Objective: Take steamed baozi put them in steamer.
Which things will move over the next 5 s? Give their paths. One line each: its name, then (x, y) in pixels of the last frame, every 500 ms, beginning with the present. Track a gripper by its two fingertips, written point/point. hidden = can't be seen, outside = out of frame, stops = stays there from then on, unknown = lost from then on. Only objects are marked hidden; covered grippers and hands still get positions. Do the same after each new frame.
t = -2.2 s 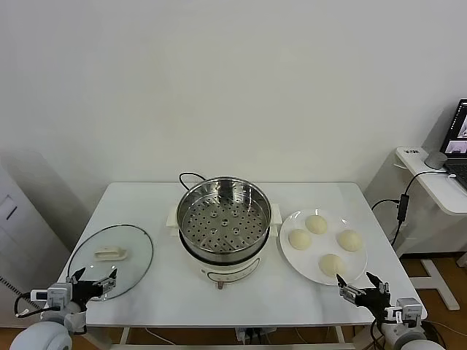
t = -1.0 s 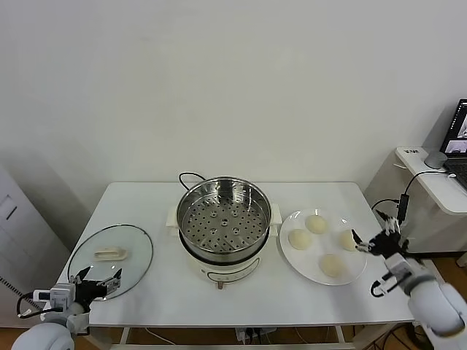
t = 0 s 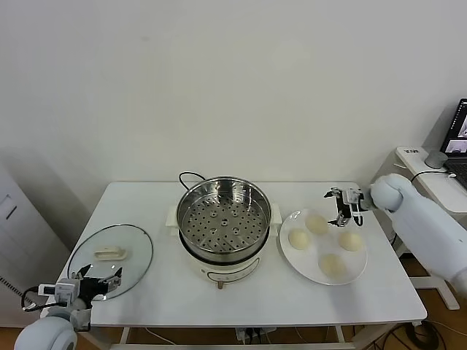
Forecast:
white baozi: (316, 224) (316, 224) (316, 223) (316, 221) (308, 200) (277, 171) (233, 165) (226, 192) (226, 197) (226, 203) (225, 205)
robot's left gripper: (103, 252)/(133, 255) (107, 250)/(136, 253) (108, 251)/(137, 254) (108, 251)/(138, 254) (107, 253)/(137, 256) (110, 251)/(140, 255) (110, 253)/(139, 257) (112, 256)/(142, 259) stops
robot's right gripper: (329, 193)/(333, 216) (321, 199)/(328, 222) (320, 207)/(326, 225) (320, 211)/(325, 225) (313, 182)/(320, 196) (263, 144)/(276, 157) (227, 161)/(245, 167) (222, 188)/(240, 191) (221, 200)/(238, 202) (221, 192)/(247, 196) (253, 171)/(279, 181)

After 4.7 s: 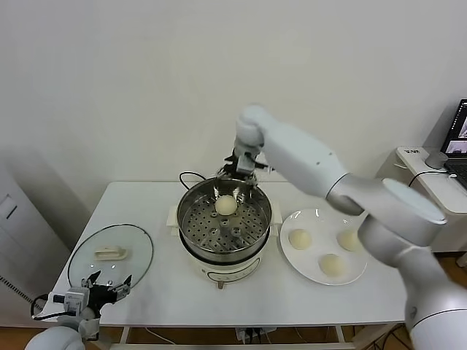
white baozi: (299, 238) (299, 238) (299, 238) (299, 238) (299, 238) (299, 238) (297, 230) (287, 198) (242, 186) (211, 204) (204, 218)
robot's right gripper: (228, 181)/(254, 187) (273, 173)/(298, 188) (301, 191)/(316, 212) (302, 212)/(313, 234) (301, 223)/(310, 242) (302, 228)/(308, 242) (304, 219)/(310, 233) (290, 183)/(296, 199) (242, 172)/(245, 189) (213, 195)/(213, 212) (210, 207)/(209, 224)

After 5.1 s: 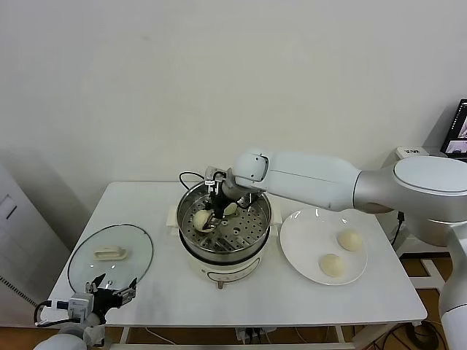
white baozi: (331, 265) (331, 265) (331, 265) (331, 265) (331, 265) (331, 265) (331, 264) (332, 259) (302, 214) (252, 178) (223, 207)
robot's right gripper: (209, 210)/(208, 226) (210, 201)/(209, 227) (263, 182)/(267, 207) (323, 202)/(334, 227) (335, 228)/(350, 252) (331, 243)/(346, 266) (332, 252)/(342, 269) (334, 251)/(342, 263) (313, 196)/(322, 207) (248, 172)/(261, 179) (217, 209)/(233, 210)

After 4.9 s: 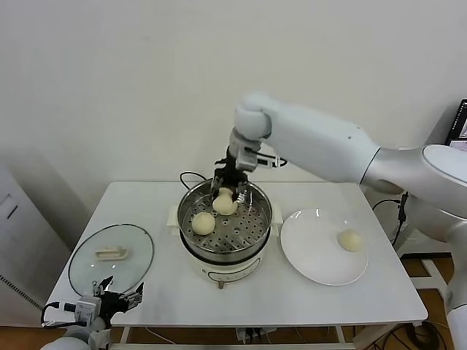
white baozi: (223, 201) (223, 231) (223, 243) stops
white baozi: (350, 240) (350, 240) (350, 240) (350, 240) (350, 240) (350, 240) (350, 240) (349, 240) (348, 237) (347, 228) (317, 199)
robot's right gripper: (219, 201)/(234, 203) (220, 233)/(235, 231) (218, 246)/(240, 242) (227, 212)/(256, 212) (291, 170)/(315, 186) (335, 186)/(352, 207) (350, 212)/(364, 233) (353, 223)/(365, 245) (352, 228)/(358, 241) (353, 223)/(358, 232) (324, 189)/(328, 198)

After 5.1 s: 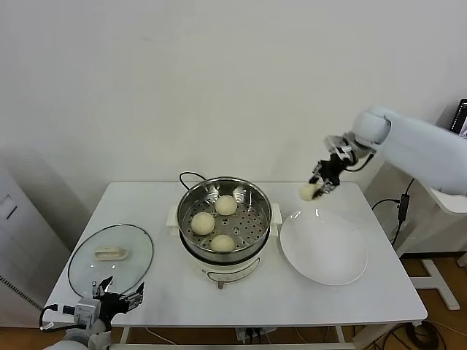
white baozi: (310, 192) (267, 187) (251, 203) (249, 216) (249, 219) stops
robot's left gripper: (125, 264)/(155, 270) (127, 265)/(157, 270) (128, 264)/(158, 270) (127, 263)/(157, 269) (126, 264)/(156, 270) (122, 261)/(153, 265) (121, 253)/(152, 256) (117, 247)/(149, 249) (108, 242)/(140, 248) (101, 231)/(127, 246) (109, 223)/(122, 241)
robot's right gripper: (316, 184)/(319, 193) (275, 178)/(276, 189) (257, 194)/(257, 205) (255, 209)/(254, 221) (254, 199)/(252, 222) (265, 163)/(259, 186) (298, 133)/(281, 151) (332, 137)/(308, 148) (356, 181)/(330, 185) (364, 214)/(338, 213) (366, 225)/(340, 223)

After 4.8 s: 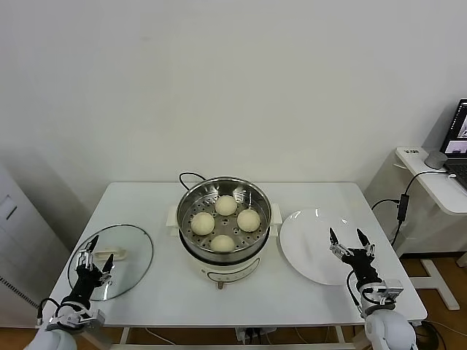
glass lid with cream handle: (110, 262) (110, 262) (110, 262) (108, 257) (101, 239) (112, 221) (136, 208) (167, 205) (199, 204) (213, 207) (223, 211)
robot's left gripper: (107, 223)/(124, 241) (109, 224)/(118, 242) (111, 218)/(117, 235) (116, 219)/(120, 228) (109, 212)/(109, 213) (107, 179)/(108, 180) (140, 168)/(141, 169) (176, 168)/(176, 170) (207, 169)/(207, 170) (229, 173)/(230, 174) (237, 178)/(237, 179)

